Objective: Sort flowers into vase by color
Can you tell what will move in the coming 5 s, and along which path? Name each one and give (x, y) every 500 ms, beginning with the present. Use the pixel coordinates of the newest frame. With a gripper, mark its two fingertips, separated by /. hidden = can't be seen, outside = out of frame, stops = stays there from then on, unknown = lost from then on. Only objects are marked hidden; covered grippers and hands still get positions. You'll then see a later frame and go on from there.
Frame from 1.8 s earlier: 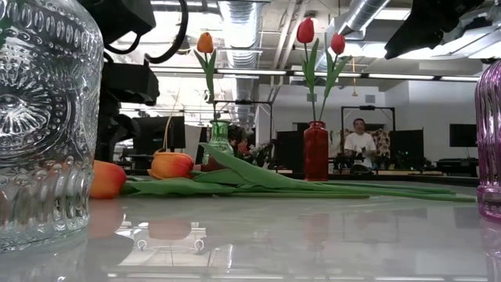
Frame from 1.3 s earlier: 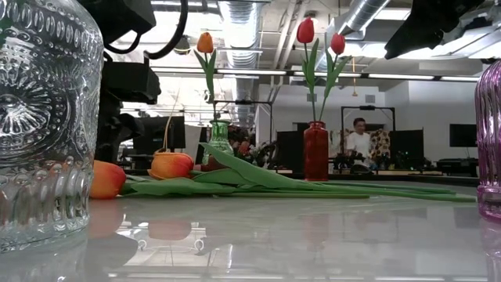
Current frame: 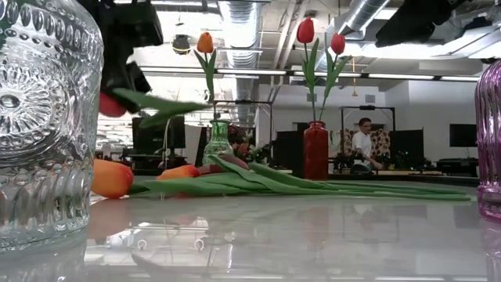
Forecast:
red tulip: (150, 107) (181, 58) (224, 27) (233, 21) (240, 16) (240, 16) (260, 2) hidden (348, 2) (341, 2) (341, 2)
robot's left gripper: (134, 112)/(134, 112) (184, 49)/(184, 49) (216, 18)/(216, 18) (232, 1)/(232, 1) outside outside outside outside outside stops
robot's right gripper: (376, 37)/(376, 45) (361, 7)/(359, 13) outside outside outside outside outside outside outside (348, 14)/(341, 7) (340, 20)/(336, 14)

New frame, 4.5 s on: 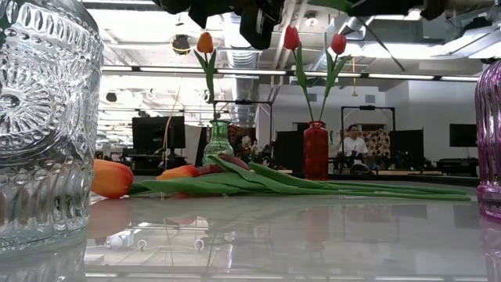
red tulip: (341, 2) (341, 2) (341, 2) (344, 2) (360, 0) (377, 3) (370, 6) (361, 4) (346, 2) (335, 3) (322, 10)
robot's left gripper: outside outside outside outside outside (241, 3)/outside (199, 53)/(199, 42) (199, 61)/(199, 51) (201, 52)/(200, 43) stops
robot's right gripper: (348, 14)/(341, 7) (340, 20)/(336, 14) (339, 18)/(338, 17) (339, 17)/(338, 16) (348, 3)/(347, 2) outside (357, 7)/(357, 8) outside (330, 6)/(331, 6) (327, 12)/(327, 13) (311, 19)/(312, 19)

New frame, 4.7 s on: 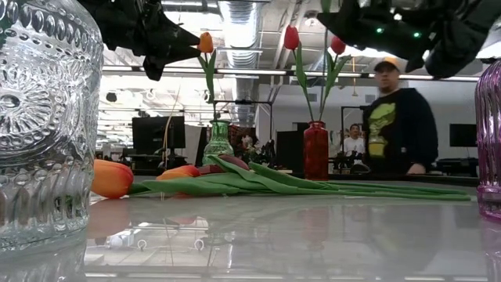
red tulip: (327, 6) (319, 12) (316, 17) (314, 22) (313, 33) (313, 46) (316, 67) (318, 75) stops
robot's right gripper: (317, 16)/(318, 17) (310, 20)/(311, 21) (309, 28)/(310, 28) (306, 36)/(307, 36) (307, 38)/(308, 39) (305, 48)/(308, 49) (301, 54)/(308, 56) (305, 59)/(316, 60) (317, 49)/(329, 51) (326, 37)/(336, 41) (331, 54)/(340, 57)

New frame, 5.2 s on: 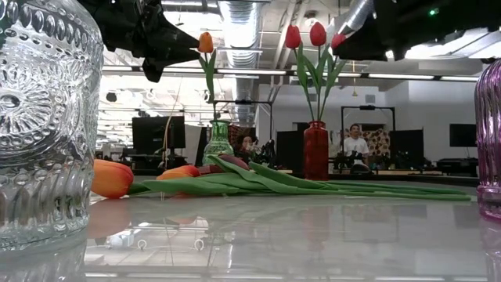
dark purple tulip: (285, 175) (285, 175) (285, 175) (285, 175) (285, 175) (285, 175) (285, 175) (286, 175) (286, 175) (264, 155) (245, 98)
purple ribbed glass vase: (495, 139) (495, 139) (491, 136) (486, 131) (482, 126) stops
robot's left gripper: (200, 55)/(200, 46) (200, 55)/(200, 46) (200, 55)/(200, 46) (200, 55)/(200, 46) (200, 55)/(200, 46) (200, 55)/(200, 46) (200, 55)/(200, 46) (200, 55)/(200, 46) (200, 55)/(200, 46) (198, 46)/(197, 36) (190, 26)/(189, 15)
robot's right gripper: (332, 52)/(339, 56) (338, 76)/(342, 80) (336, 112)/(337, 113) (328, 106)/(330, 108) (325, 124)/(325, 126) (324, 161)/(323, 162) (331, 183)/(329, 183) (336, 188)/(335, 188) (336, 188)/(335, 188) (318, 161)/(318, 161) (292, 110)/(292, 110)

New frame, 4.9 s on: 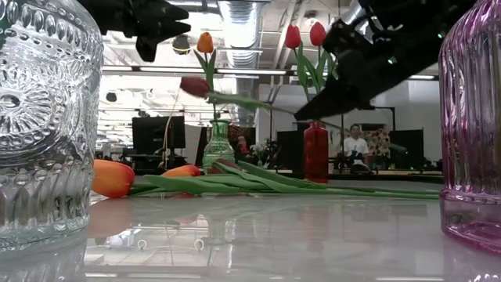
dark purple tulip: (247, 103) (236, 74) (236, 61) (235, 48) (230, 32) (228, 11) (231, 1) (235, 0) (240, 0) stops
robot's left gripper: (191, 27)/(189, 17) (195, 34)/(193, 23) (217, 54)/(218, 44) (228, 56)/(230, 45) (223, 44)/(226, 34) (226, 26)/(227, 15) outside (255, 1)/outside (252, 2)/(252, 0) outside outside
robot's right gripper: (296, 117)/(296, 118) (279, 90)/(280, 90) (267, 65)/(268, 65) (269, 61)/(269, 61) (266, 51)/(266, 51) (257, 35)/(257, 35) (253, 16)/(253, 17) (253, 16)/(253, 17) (253, 9)/(254, 10) (254, 3)/(254, 4) (254, 3)/(255, 3)

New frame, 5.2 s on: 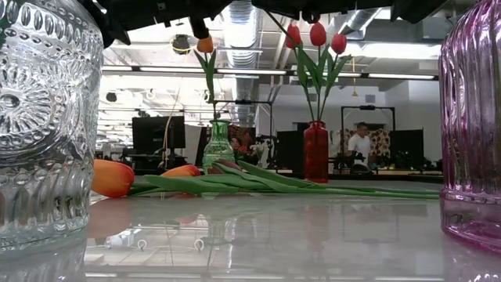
robot's left gripper: outside outside outside outside outside outside outside outside (77, 17)/outside (126, 71)/(101, 54) (147, 92)/(132, 79)
robot's right gripper: (254, 3)/(255, 4) (253, 6)/(257, 9) (262, 18)/(271, 19) (270, 51)/(277, 51) (272, 57)/(279, 56) (278, 69)/(284, 69) (278, 69)/(284, 69) (279, 72)/(285, 71) (293, 98)/(297, 96) (317, 132)/(318, 134) (330, 149)/(330, 151)

